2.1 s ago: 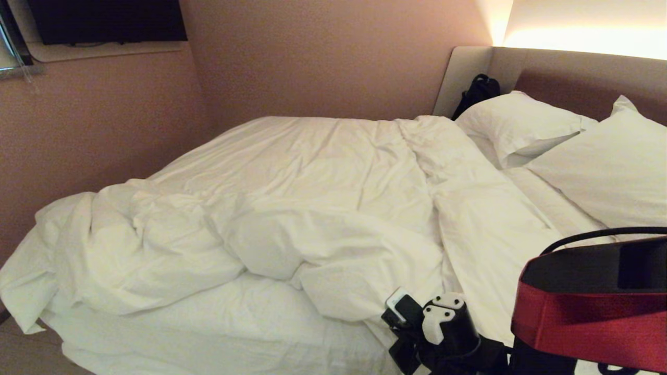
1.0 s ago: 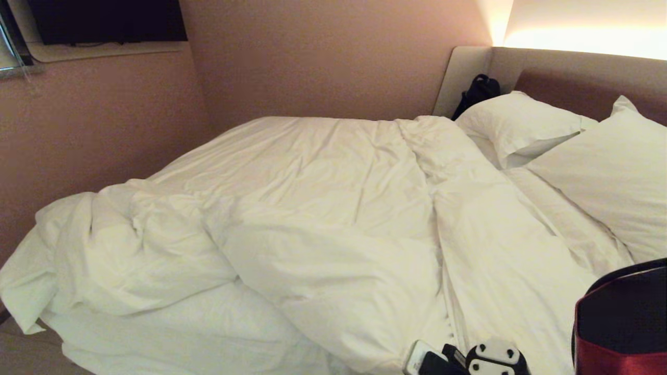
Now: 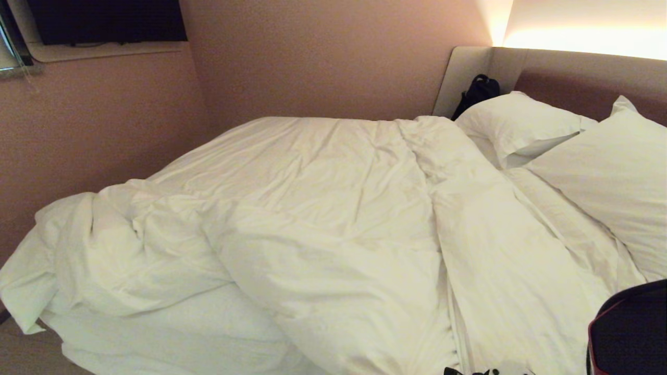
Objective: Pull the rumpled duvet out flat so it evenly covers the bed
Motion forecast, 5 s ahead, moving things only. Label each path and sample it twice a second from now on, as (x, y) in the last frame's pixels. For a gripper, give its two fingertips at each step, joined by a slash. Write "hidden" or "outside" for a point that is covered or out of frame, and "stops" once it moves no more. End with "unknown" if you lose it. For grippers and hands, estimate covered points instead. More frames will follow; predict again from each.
robot's right gripper: outside outside/(404, 337) (422, 273)/(458, 249) (438, 258)/(481, 250) (475, 260)/(526, 262) (532, 256)/(590, 269) (624, 257)/(647, 266) (602, 305)/(602, 305) (607, 321)/(607, 321) (610, 339)/(611, 339) (598, 354)/(612, 355)

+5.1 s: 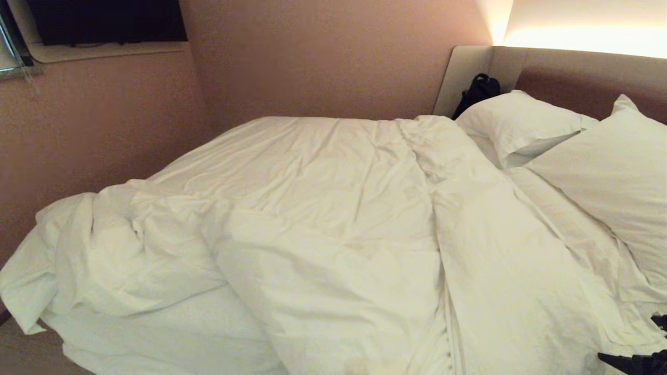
robot's right gripper: (595, 355)/(613, 357) (583, 355)/(611, 354) (568, 359)/(598, 356) (555, 357)/(584, 352) (552, 358)/(576, 353) (564, 354)/(564, 354) (571, 352)/(571, 352) (608, 335)/(608, 335) (631, 313)/(631, 313) (628, 321)/(629, 321) (619, 327)/(629, 329)

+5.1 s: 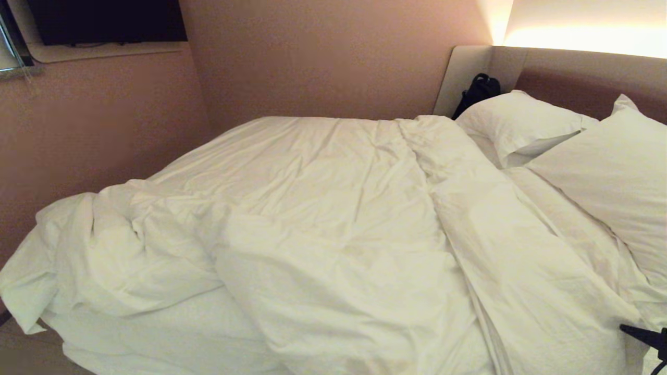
robot's right gripper: (617, 327)/(630, 330) (635, 321)/(661, 326) (664, 291)/outside (639, 272)/(640, 272) (611, 210)/(611, 210) (565, 258)/(565, 258) (610, 296)/(610, 296) outside outside outside outside

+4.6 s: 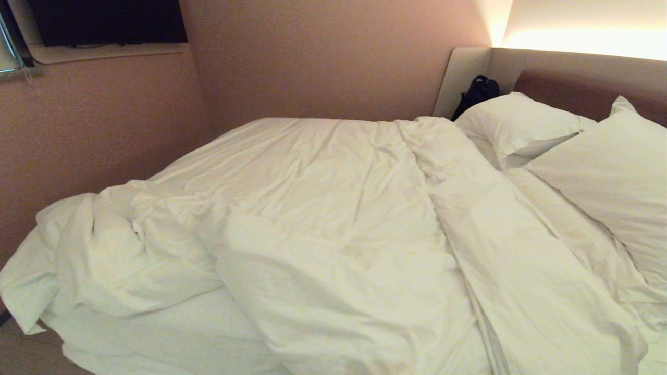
robot's left gripper: outside outside outside outside outside outside outside outside outside (35, 329)/(37, 329) (124, 282)/(126, 282)

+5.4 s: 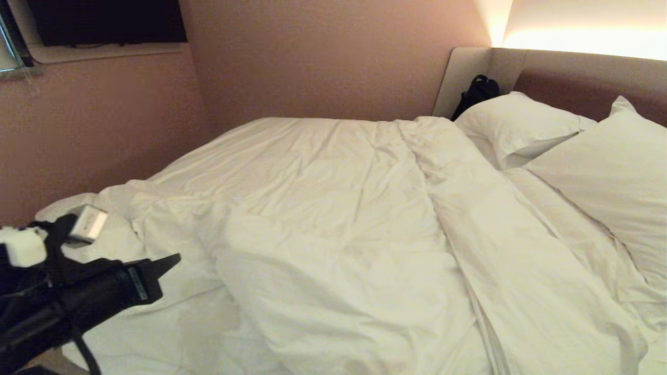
robot's left gripper: (182, 256)/(183, 255) (233, 239)/(234, 239) (243, 247)/(244, 247) (242, 255)/(246, 254) (233, 262)/(258, 258) (234, 272)/(269, 263) (242, 277)/(275, 270) (261, 280)/(262, 280) (261, 279)/(263, 278) (265, 266)/(267, 266) (267, 288)/(269, 288)

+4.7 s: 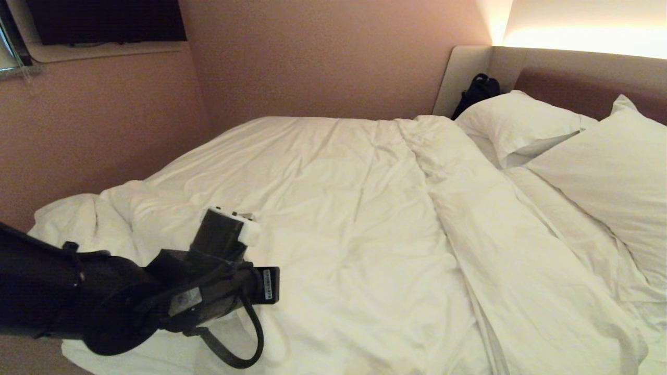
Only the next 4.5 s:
robot's left gripper: (271, 277)/(272, 277) (260, 294)/(262, 294) (254, 314)/(256, 314) (249, 322)/(261, 325) (233, 311)/(273, 321) (175, 255)/(218, 250) (170, 246)/(171, 246) (125, 251)/(127, 250) (96, 254)/(97, 254) (90, 259)/(92, 258)

